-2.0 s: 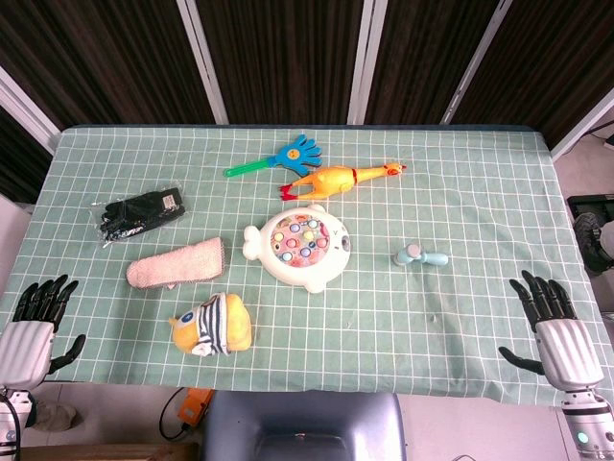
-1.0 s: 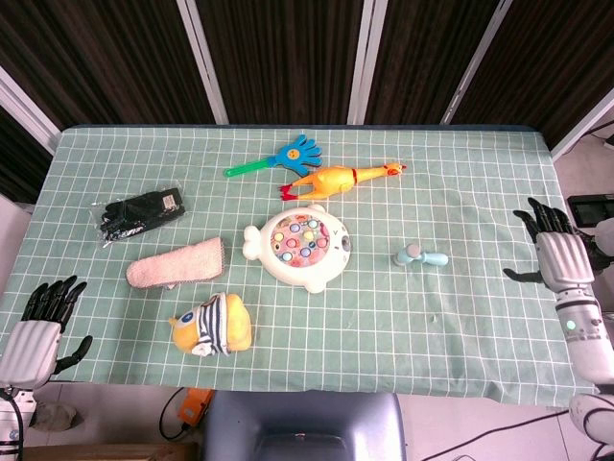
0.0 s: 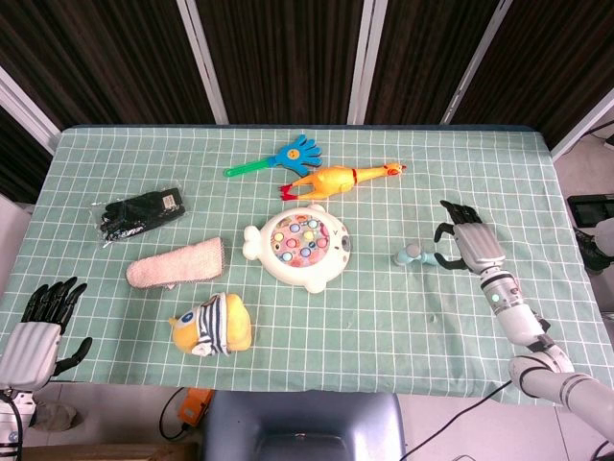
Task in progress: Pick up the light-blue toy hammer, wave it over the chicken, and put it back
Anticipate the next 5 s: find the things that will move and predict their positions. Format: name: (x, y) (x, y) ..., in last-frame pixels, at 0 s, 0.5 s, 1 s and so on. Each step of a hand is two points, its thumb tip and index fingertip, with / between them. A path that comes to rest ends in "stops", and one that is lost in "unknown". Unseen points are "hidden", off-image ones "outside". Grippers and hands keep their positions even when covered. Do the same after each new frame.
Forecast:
light-blue toy hammer: (419, 256) (419, 256) (419, 256) (419, 256) (419, 256) (419, 256) (418, 255) (416, 255) (412, 255) (415, 249) (402, 239)
right robot hand: (436, 254)/(436, 241) (427, 257)/(427, 243) (418, 259)/(418, 247) (416, 260)/(417, 248) (416, 260)/(418, 248) (416, 259)/(418, 248) (414, 259)/(418, 248) (412, 259)/(417, 249) (409, 259)/(414, 249) (413, 254)/(420, 244) (399, 244)/(406, 232)

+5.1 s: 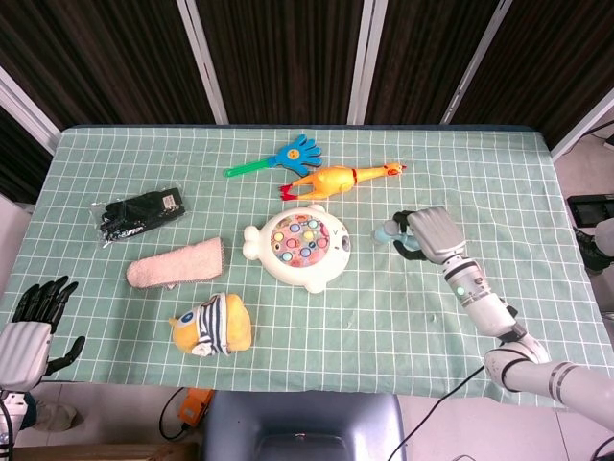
light-blue toy hammer: (398, 236) (346, 222) (322, 221) (314, 226) (312, 228) (315, 227) (331, 229) (328, 233) (333, 230) (360, 240) (393, 260)
left robot hand: (83, 337)/(77, 283) (79, 336)/(73, 282) (77, 336)/(69, 281) (75, 336)/(67, 280) (74, 336)/(65, 281) (74, 338)/(64, 282) (81, 337)/(74, 282) (79, 337)/(73, 282) (80, 338)/(73, 283) (83, 338)/(78, 283) (88, 338)/(84, 283)
right robot hand: (395, 242)/(402, 230) (349, 229)/(346, 216) (326, 229)/(321, 216) (319, 233)/(313, 220) (317, 235)/(311, 222) (319, 233)/(314, 220) (335, 237)/(330, 223) (332, 240)/(326, 227) (337, 238)/(332, 225) (363, 247)/(361, 232) (392, 269)/(391, 254)

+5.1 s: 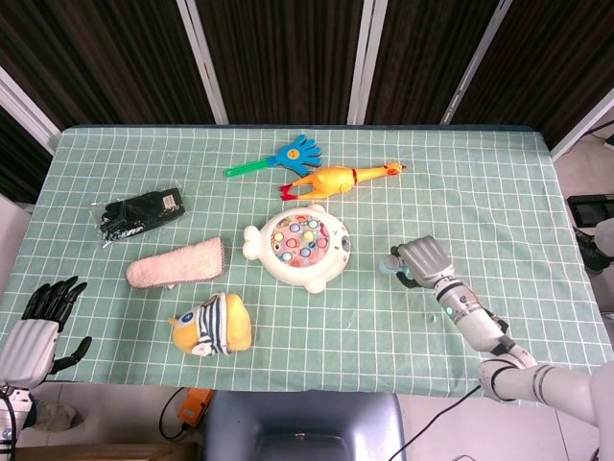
right robot hand: (398, 274)/(397, 259) (394, 277)/(395, 262) (396, 278)/(397, 263) (399, 277)/(400, 262) (404, 279)/(402, 265) (408, 279)/(405, 266) (411, 278)/(409, 265) (410, 274)/(411, 261) (408, 266)/(411, 255) (406, 261)/(411, 252) (418, 261)/(420, 248)

